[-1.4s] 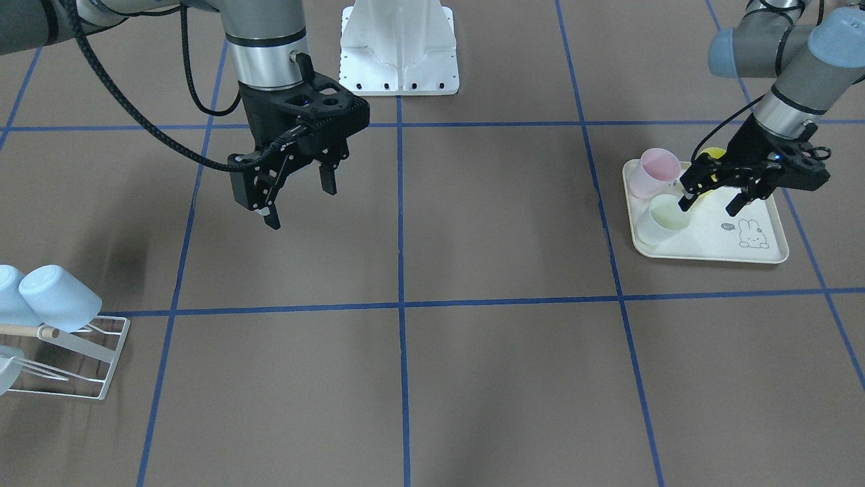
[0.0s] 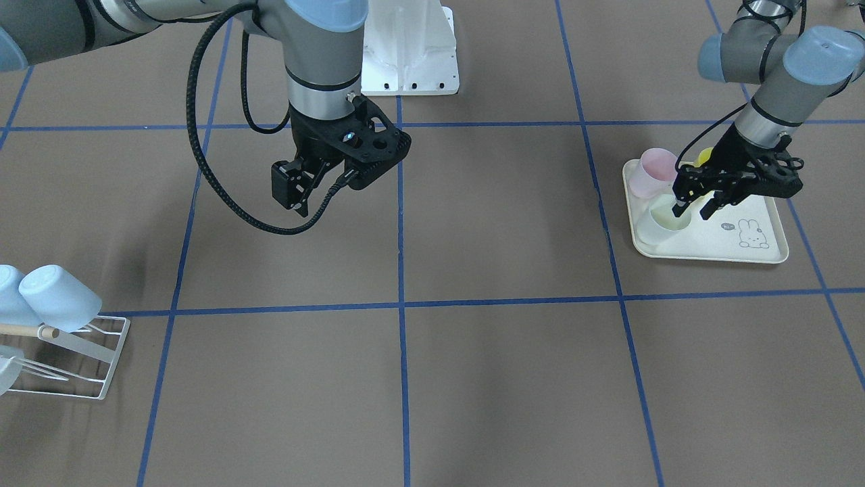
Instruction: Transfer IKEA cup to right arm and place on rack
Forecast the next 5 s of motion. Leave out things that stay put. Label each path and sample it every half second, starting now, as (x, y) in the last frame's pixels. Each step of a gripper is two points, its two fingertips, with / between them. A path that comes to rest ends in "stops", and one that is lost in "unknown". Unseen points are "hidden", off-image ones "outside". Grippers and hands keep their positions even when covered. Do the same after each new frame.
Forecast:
white cup: (661, 221) (661, 221) (661, 221) (651, 213) (631, 198) (611, 182) (584, 164) (553, 143) (523, 123) (508, 118) (502, 118)
robot's left gripper: (703, 217)/(675, 214) (689, 216)/(676, 215) (686, 218)/(684, 218) (691, 219)/(689, 218) (693, 210)/(691, 210) (650, 188)/(649, 188) (615, 171)/(614, 170) (583, 144)/(581, 144) (554, 128)/(553, 127) (536, 127)/(535, 126) (531, 127)/(530, 126)
robot's right gripper: (348, 178)/(303, 211) (349, 177)/(304, 210) (348, 180)/(304, 212) (352, 186)/(310, 217) (383, 196)/(344, 232) (399, 196)/(367, 237) (423, 173)/(398, 216) (447, 151)/(428, 194) (459, 140)/(443, 184) (464, 133)/(449, 177) (467, 127)/(452, 172)

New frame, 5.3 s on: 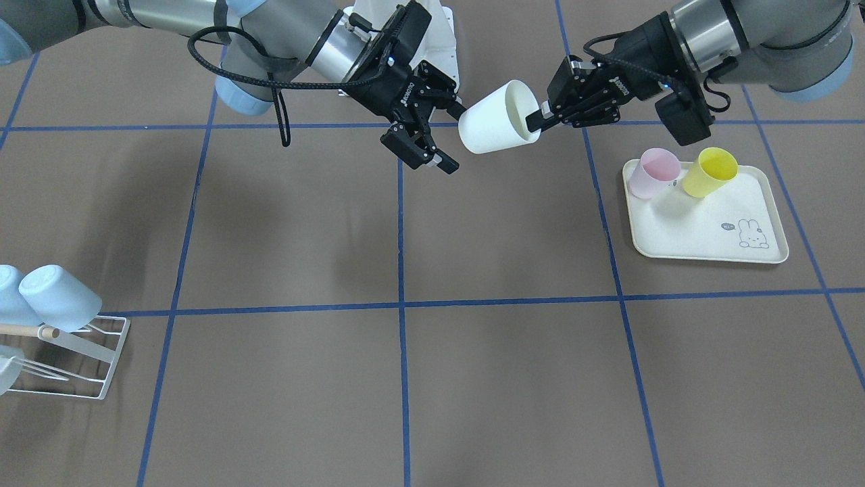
white cup: (499, 118) (496, 120) (494, 121) (493, 121) (493, 121) (494, 120) (495, 117) (493, 120) (483, 141) (473, 161) (452, 188)
robot's left gripper: (530, 127)/(529, 126) (526, 130)/(525, 129) (524, 132)/(523, 131) (523, 132)/(522, 131) (523, 132)/(521, 131) (523, 132)/(522, 131) (523, 132)/(522, 131) (525, 133)/(519, 129) (542, 136)/(515, 116) (558, 137)/(525, 111) (600, 160)/(569, 139)
robot's right gripper: (471, 124)/(456, 168) (477, 118)/(462, 162) (478, 116)/(464, 159) (480, 116)/(465, 159) (483, 115)/(469, 154) (485, 115)/(472, 151) (486, 119)/(475, 149) (486, 118)/(476, 148) (486, 119)/(475, 150) (477, 134)/(464, 165) (447, 180)/(428, 212)

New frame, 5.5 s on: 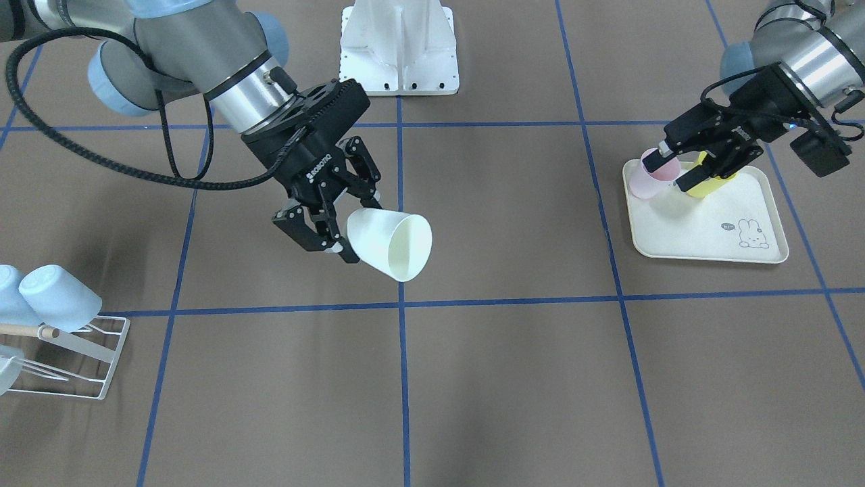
white cup: (389, 243) (251, 284) (113, 324) hidden hidden hidden (1, 371) (4, 371) (4, 369) (4, 368) (13, 367)
robot's left gripper: (678, 187)/(647, 168) (698, 189)/(667, 171) stops
robot's right gripper: (379, 225)/(354, 261) (270, 269)/(239, 307) (102, 297)/(66, 341) outside outside outside outside outside outside outside outside

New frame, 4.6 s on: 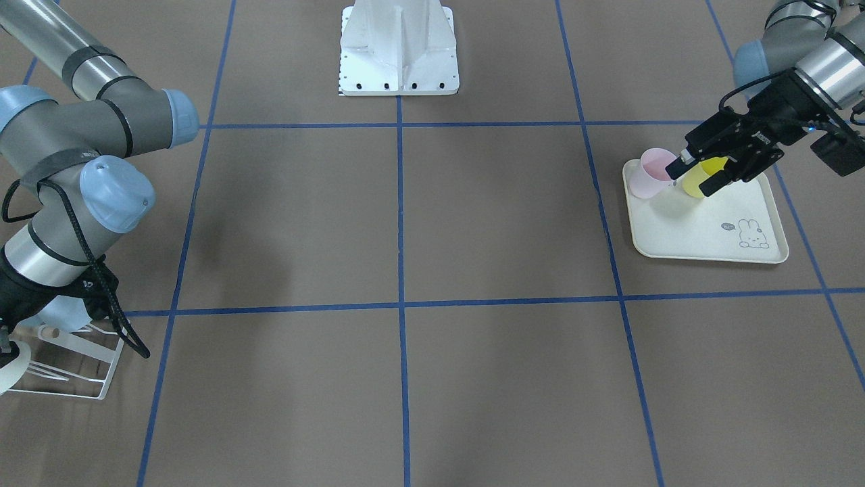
white cup: (4, 368) (16, 366) (28, 365) stops
robot's left gripper: (701, 192)/(670, 175) (701, 192)/(670, 175) (701, 192)/(670, 176) (700, 193)/(670, 177) (700, 192)/(669, 176) (712, 198)/(678, 180) (752, 197)/(713, 181) (782, 179)/(739, 166) (780, 164)/(739, 154) (761, 167)/(721, 161) (742, 172)/(723, 169)
robot's right gripper: outside outside outside outside outside (96, 290)/(59, 340) (211, 254)/(158, 295) (307, 227)/(250, 260) (344, 204)/(292, 234) (350, 199)/(298, 229) (349, 199)/(298, 229)

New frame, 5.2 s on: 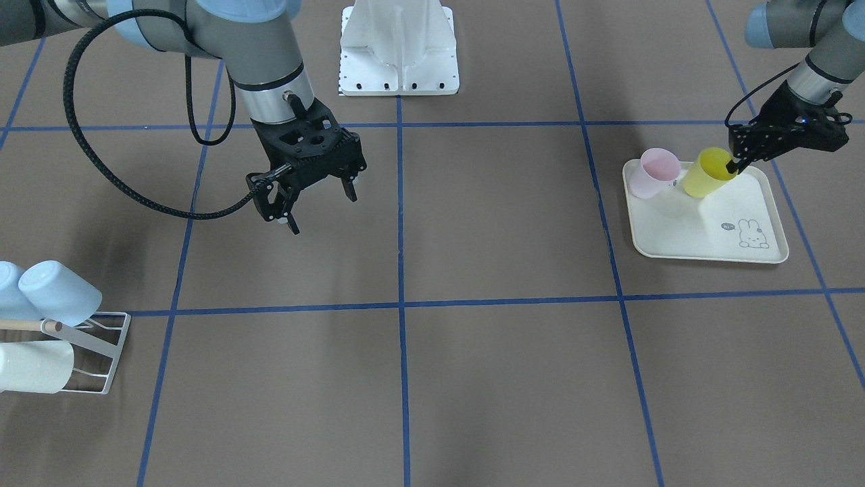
yellow cup: (710, 172) (722, 176) (734, 180) (725, 181) (687, 162) (633, 131) (578, 100) (541, 91) (507, 87) (482, 84) (478, 84)
robot's left gripper: (734, 172)/(728, 171) (733, 172)/(732, 172) (758, 177)/(757, 177) (758, 185)/(757, 185) (728, 162)/(727, 161) (673, 121)/(672, 121) (612, 101)/(611, 100) (554, 95)/(554, 95) (527, 88)/(526, 88) (513, 89)/(512, 88) (507, 89)/(506, 88)
robot's right gripper: (349, 200)/(297, 230) (349, 200)/(297, 230) (348, 202)/(297, 233) (360, 204)/(312, 240) (379, 197)/(333, 234) (416, 157)/(380, 200) (435, 130)/(406, 174) (449, 100)/(425, 145) (454, 95)/(433, 137) (458, 88)/(438, 129) (460, 83)/(442, 123)

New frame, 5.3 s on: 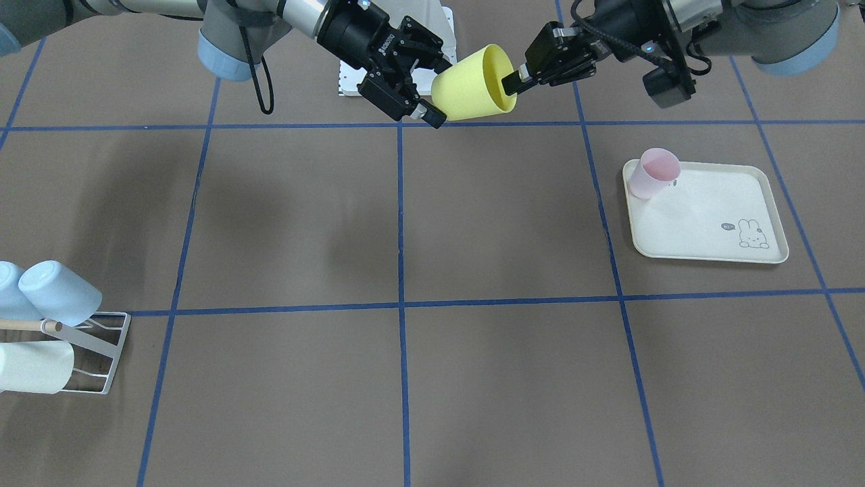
yellow cup: (474, 84) (473, 83) (472, 81) (471, 80) (470, 80) (463, 92) (393, 144) (252, 201) (132, 249) hidden hidden
robot's left gripper: (507, 89)/(506, 89) (505, 89)/(504, 89) (504, 89)/(503, 88) (503, 89)/(502, 88) (501, 87)/(498, 86) (527, 97)/(500, 78) (584, 127)/(555, 106) (649, 175)/(618, 156) (696, 194)/(659, 178) (711, 196)/(673, 181) (712, 196)/(673, 181)
robot's right gripper: (461, 83)/(444, 121) (462, 82)/(445, 119) (465, 83)/(451, 117) (470, 85)/(456, 114) (469, 88)/(455, 116) (465, 95)/(451, 123) (420, 153)/(400, 182) (294, 208)/(265, 238) (113, 245)/(73, 273) outside outside

